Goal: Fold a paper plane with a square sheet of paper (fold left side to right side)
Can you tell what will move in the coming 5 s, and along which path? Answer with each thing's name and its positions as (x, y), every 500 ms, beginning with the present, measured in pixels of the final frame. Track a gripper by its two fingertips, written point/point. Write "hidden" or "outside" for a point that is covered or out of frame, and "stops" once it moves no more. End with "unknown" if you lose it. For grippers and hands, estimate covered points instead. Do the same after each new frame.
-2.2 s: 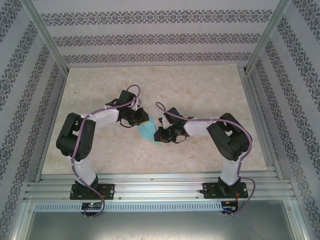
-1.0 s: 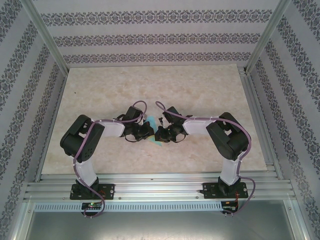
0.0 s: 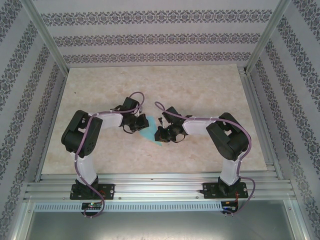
light blue folded paper: (149, 129) (149, 129) (149, 129) (149, 129) (149, 129) (150, 126) (150, 118) (150, 116) (150, 116) (151, 115) (152, 111)
robot's left gripper: (147, 127)/(148, 126) (139, 116)/(140, 116) (124, 107)/(128, 106) (125, 128)/(130, 123) (126, 130)/(132, 125) (130, 128)/(136, 121) (132, 114)/(137, 108) (143, 108)/(147, 104) (147, 108)/(149, 106) (148, 108)/(148, 108) (149, 103)/(149, 103)
robot's right gripper: (156, 142)/(157, 142) (156, 142)/(156, 142) (155, 141)/(157, 141) (157, 124)/(163, 124) (152, 128)/(157, 128) (152, 126)/(152, 126) (155, 116)/(155, 116) (153, 117)/(153, 117) (153, 117)/(153, 117) (157, 115)/(159, 116) (157, 125)/(163, 125)

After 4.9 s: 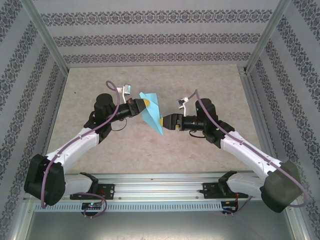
light blue folded paper: (152, 112) (152, 111) (153, 110) (152, 111) (158, 111) (164, 120) (161, 129) (158, 131) stops
robot's left gripper: (149, 103)/(149, 103) (150, 103)/(150, 103) (150, 101)/(150, 101) (151, 102)/(151, 101) (140, 103)/(146, 100) (103, 111)/(117, 105) (102, 123)/(116, 117) (128, 128)/(138, 123) (150, 125)/(155, 122) (153, 123)/(153, 123) (154, 124)/(154, 124)
robot's right gripper: (160, 122)/(166, 122) (154, 125)/(160, 125) (155, 127)/(162, 127) (155, 125)/(157, 125) (162, 126)/(162, 126) (173, 133)/(173, 133) (160, 140)/(165, 136) (166, 129)/(176, 127) (173, 131)/(181, 132) (169, 127)/(174, 128) (162, 124)/(166, 125)

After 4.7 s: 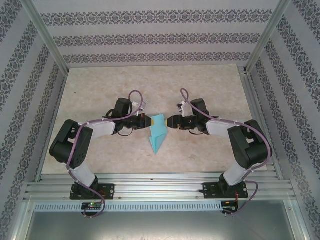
light blue folded paper: (158, 131) (158, 133) (158, 133) (158, 136) (155, 135) (155, 136) (155, 137) stops
robot's left gripper: (154, 124)/(154, 123) (154, 124)/(154, 124) (153, 124)/(153, 124) (139, 122)/(146, 121) (143, 135)/(152, 138) (149, 143)/(160, 148) (150, 144)/(160, 149) stops
robot's right gripper: (165, 124)/(170, 125) (161, 124)/(164, 125) (162, 126)/(163, 126) (165, 130)/(165, 130) (161, 128)/(161, 128) (159, 129)/(159, 129) (159, 130)/(159, 130) (158, 130)/(160, 130) (163, 128)/(168, 130) (162, 131)/(166, 134) (160, 136)/(162, 137)

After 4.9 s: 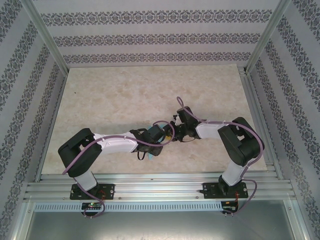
robot's left gripper: (151, 146)/(158, 149) (151, 138)/(161, 143) (153, 151)/(160, 155) (154, 149)/(159, 152) (155, 151)/(157, 153) (157, 151)/(157, 151) (156, 148)/(156, 148) (153, 148)/(154, 148) (153, 147)/(153, 147) stops
robot's right gripper: (161, 135)/(163, 137) (161, 137)/(161, 137) (161, 138)/(161, 138) (162, 138)/(162, 138) (162, 138)/(162, 138) (162, 136)/(164, 138) (169, 125)/(172, 127) (168, 131)/(170, 132) (165, 131)/(168, 133) (165, 127)/(169, 128) (160, 130)/(165, 132)

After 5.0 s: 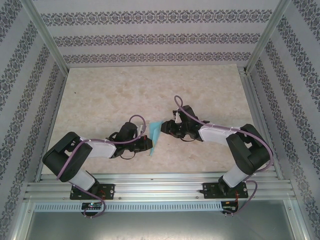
robot's left gripper: (153, 145)/(154, 145) (154, 143)/(154, 143) (154, 145)/(154, 145) (153, 145)/(154, 145) (146, 138)/(150, 136) (149, 132)/(151, 131) (150, 133)/(153, 132) (153, 132)/(153, 131) (152, 130)/(152, 130) stops
robot's right gripper: (161, 130)/(165, 132) (156, 132)/(161, 134) (155, 132)/(159, 134) (155, 134)/(159, 136) (155, 134)/(158, 135) (155, 134)/(158, 135) (155, 134)/(158, 135) (155, 134)/(158, 135) (156, 130)/(160, 132) (161, 125)/(163, 126) (159, 127)/(162, 128)

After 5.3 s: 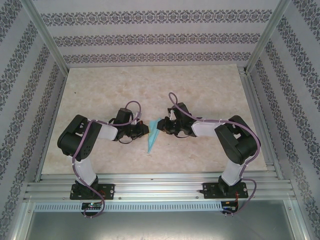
robot's right gripper: (157, 128)/(159, 129) (153, 131)/(155, 132) (152, 131)/(155, 132) (151, 130)/(153, 131) (150, 131)/(152, 132) (151, 130)/(153, 131) (151, 130)/(153, 131) (152, 131)/(154, 132) stops

